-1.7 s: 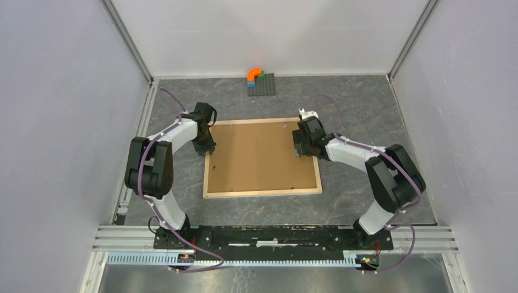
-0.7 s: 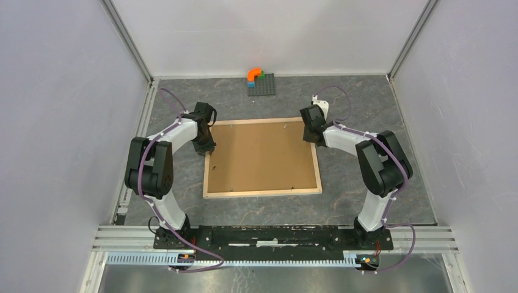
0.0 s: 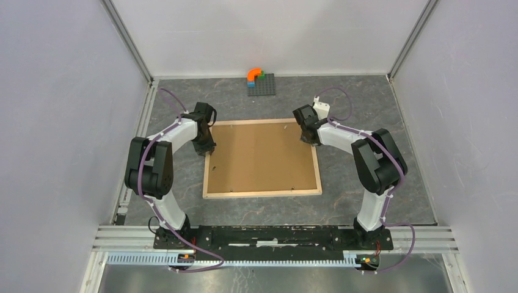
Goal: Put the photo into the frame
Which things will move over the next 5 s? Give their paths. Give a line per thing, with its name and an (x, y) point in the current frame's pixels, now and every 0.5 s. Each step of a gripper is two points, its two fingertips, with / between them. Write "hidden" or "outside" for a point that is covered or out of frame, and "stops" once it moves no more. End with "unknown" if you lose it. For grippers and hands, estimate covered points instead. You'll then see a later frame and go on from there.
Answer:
robot's left gripper: (207, 155)/(211, 154) (207, 155)/(211, 154) (207, 155)/(211, 154) (209, 155)/(213, 154) (209, 155)/(213, 154) (209, 155)/(213, 154) (209, 155)/(213, 154) (206, 152)/(223, 146) (229, 184)/(249, 179) (249, 202)/(268, 196) (240, 196)/(257, 188)
robot's right gripper: (308, 138)/(315, 140) (312, 141)/(314, 142) (309, 142)/(324, 144) (309, 146)/(324, 145) (310, 142)/(321, 141) (314, 140)/(318, 140) (306, 149)/(322, 147) (301, 165)/(320, 160) (294, 121)/(313, 116) (283, 120)/(299, 116) (291, 130)/(307, 126)

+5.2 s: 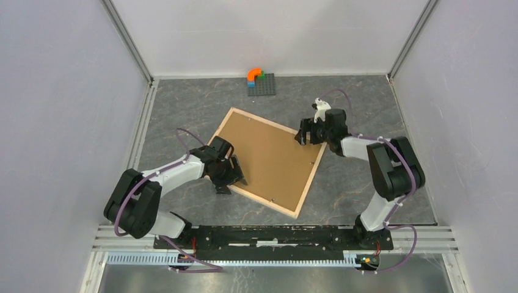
robot's left gripper: (231, 191)/(246, 183) (218, 181)/(224, 178) (217, 165)/(221, 164) (216, 167)/(221, 166) (216, 167)/(221, 166) (217, 167)/(221, 166) (216, 168)/(220, 166) (216, 167)/(220, 166) (216, 167)/(220, 166) (217, 167)/(221, 166) (218, 159)/(221, 158)
robot's right gripper: (295, 138)/(310, 135) (297, 163)/(313, 160) (303, 167)/(319, 162) (300, 161)/(314, 156) (301, 161)/(311, 159) (304, 158)/(310, 158) (304, 159)/(309, 160) (303, 159)/(311, 160) (304, 162)/(312, 162) (294, 169)/(311, 167) (294, 166)/(314, 163)

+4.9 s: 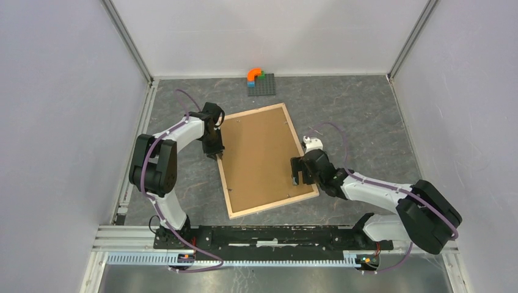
robot's left gripper: (218, 159)/(221, 158) (218, 159)/(221, 159) (220, 157)/(223, 156) (220, 157)/(223, 156) (220, 156)/(223, 156) (221, 143)/(224, 143) (214, 136)/(232, 135) (211, 180)/(233, 174) (226, 200)/(244, 189) (223, 200)/(236, 193) (214, 184)/(217, 183)
robot's right gripper: (293, 175)/(313, 171) (289, 124)/(307, 125) (285, 134)/(302, 135) (288, 124)/(302, 125) (287, 123)/(299, 125) (287, 153)/(300, 155) (285, 168)/(303, 166) (288, 119)/(307, 115) (273, 109)/(289, 106) (288, 124)/(304, 123) (301, 146)/(320, 145)

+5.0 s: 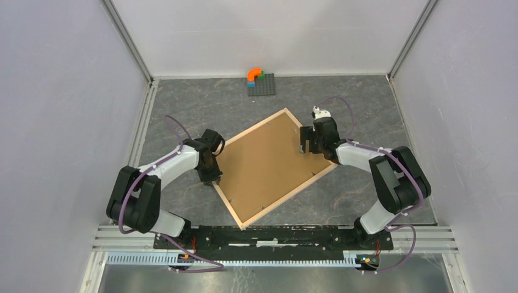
robot's left gripper: (214, 184)/(217, 183) (214, 185)/(218, 183) (214, 185)/(218, 183) (214, 185)/(218, 183) (215, 184)/(219, 183) (215, 184)/(219, 183) (216, 183)/(220, 182) (216, 183)/(220, 182) (217, 182)/(220, 181) (212, 176)/(228, 172) (238, 161)/(256, 160)
robot's right gripper: (301, 146)/(320, 145) (295, 133)/(312, 134) (297, 130)/(311, 132) (299, 129)/(310, 131) (298, 126)/(310, 128) (298, 126)/(308, 127) (297, 122)/(306, 124) (295, 123)/(306, 124) (295, 119)/(303, 120) (298, 126)/(316, 124) (312, 162)/(328, 167)

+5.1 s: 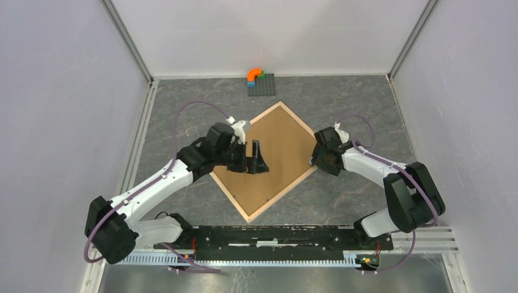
wooden picture frame with photo: (265, 159) (265, 159) (264, 160) (261, 164) (259, 162) (268, 155) (289, 138) (315, 142) (326, 153) (324, 155) (321, 157)
robot's left gripper: (249, 167)/(268, 169) (273, 180)/(293, 192) (277, 183)/(294, 200) (275, 178)/(285, 196) (274, 181)/(276, 185) (287, 157)/(291, 162) (294, 120)/(299, 124) (312, 107)/(315, 108) (311, 121)/(313, 120) (288, 119)/(297, 116) (263, 85)/(280, 84)
robot's right gripper: (313, 165)/(328, 171) (315, 164)/(322, 168) (315, 168)/(318, 171) (312, 171)/(316, 174) (309, 164)/(313, 168) (350, 93)/(376, 96) (409, 107)/(442, 114) (391, 111)/(423, 117) (391, 112)/(424, 117) (383, 113)/(415, 118) (376, 113)/(408, 116)

